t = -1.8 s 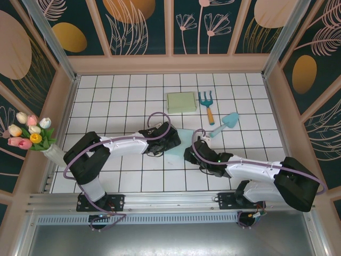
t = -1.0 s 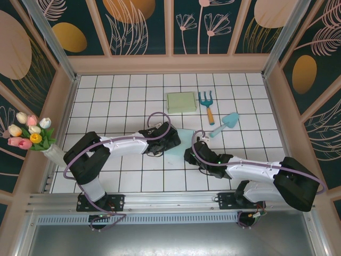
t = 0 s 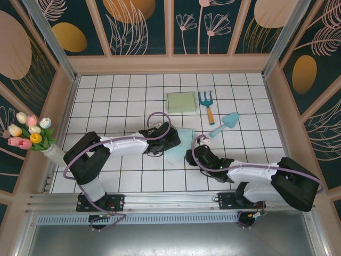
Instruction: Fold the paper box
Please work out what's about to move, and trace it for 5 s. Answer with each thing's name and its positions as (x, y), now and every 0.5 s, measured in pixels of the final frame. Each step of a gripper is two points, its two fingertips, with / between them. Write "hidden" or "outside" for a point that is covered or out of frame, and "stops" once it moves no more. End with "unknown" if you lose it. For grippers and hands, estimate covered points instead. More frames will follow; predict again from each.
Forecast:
robot's left gripper: (160, 147)/(175, 141) (160, 147)/(175, 140) (160, 147)/(174, 140) (160, 147)/(174, 140) (160, 146)/(174, 139) (160, 145)/(174, 138) (160, 144)/(175, 137) (161, 144)/(174, 137) (161, 143)/(174, 136) (157, 146)/(173, 139) (160, 123)/(178, 127)
robot's right gripper: (188, 152)/(193, 153) (191, 154)/(194, 154) (189, 152)/(191, 152) (193, 153)/(196, 153) (192, 153)/(196, 153) (191, 151)/(194, 151) (192, 144)/(194, 145) (192, 142)/(193, 142) (192, 138)/(194, 138) (199, 139)/(199, 140) (195, 149)/(195, 149)

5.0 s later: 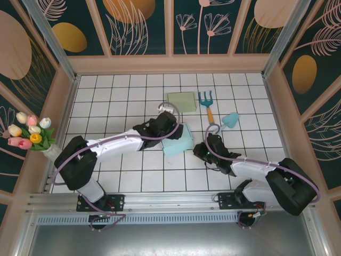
light blue paper box: (176, 140) (176, 140) (174, 138) (174, 138) (174, 138) (174, 138) (174, 138) (168, 143) (166, 147) (165, 147) (163, 146)
robot's left gripper: (160, 123)/(178, 127) (166, 118)/(182, 123) (171, 120)/(186, 125) (168, 115)/(184, 118) (177, 108)/(192, 114) (176, 115)/(189, 121) (175, 116)/(189, 122) (174, 124)/(187, 128) (170, 126)/(183, 127) (170, 125)/(183, 123) (160, 119)/(175, 115)
robot's right gripper: (195, 149)/(195, 149) (196, 149)/(196, 149) (193, 146)/(194, 146) (196, 142)/(196, 142) (189, 148)/(189, 148) (192, 147)/(192, 147) (189, 150)/(189, 150) (190, 145)/(191, 146) (186, 142)/(186, 142) (183, 142)/(183, 142) (186, 141)/(186, 142)

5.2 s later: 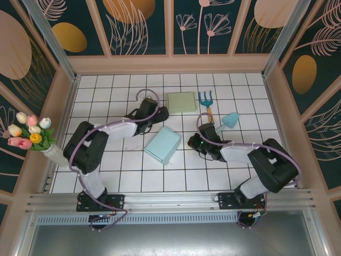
light blue paper box: (163, 146) (163, 146) (163, 146) (164, 146) (165, 146) (165, 146) (165, 145) (165, 144) (164, 144) (164, 143) (160, 136)
robot's left gripper: (149, 117)/(164, 112) (143, 137)/(157, 133) (147, 141)/(160, 136) (149, 143)/(161, 139) (152, 147)/(164, 142) (151, 145)/(164, 139) (138, 142)/(152, 135) (146, 152)/(157, 146) (147, 155)/(158, 149) (151, 152)/(161, 147) (147, 144)/(157, 139)
robot's right gripper: (190, 142)/(190, 142) (179, 159)/(179, 159) (172, 164)/(173, 164) (168, 165)/(168, 165) (168, 165)/(168, 165) (168, 165)/(168, 165) (178, 151)/(181, 152) (180, 132)/(188, 132) (172, 132)/(180, 130) stops

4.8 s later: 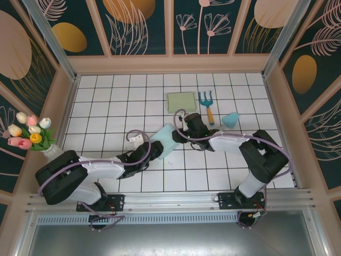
light blue paper box: (164, 142) (154, 127) (144, 113) (142, 109) stops
robot's left gripper: (150, 150)/(160, 144) (140, 132)/(151, 127) (126, 115)/(137, 110) (126, 107)/(138, 102) (114, 107)/(130, 100) (91, 118)/(109, 109) (87, 128)/(107, 123) (86, 120)/(105, 115) stops
robot's right gripper: (173, 135)/(180, 133) (168, 129)/(173, 128) (152, 113)/(158, 112) (152, 109)/(158, 109) (162, 110)/(171, 109) (192, 112)/(211, 110) (240, 118)/(259, 126) (241, 118)/(259, 127) (236, 117)/(254, 123) (236, 113)/(254, 117) (235, 114)/(253, 118)

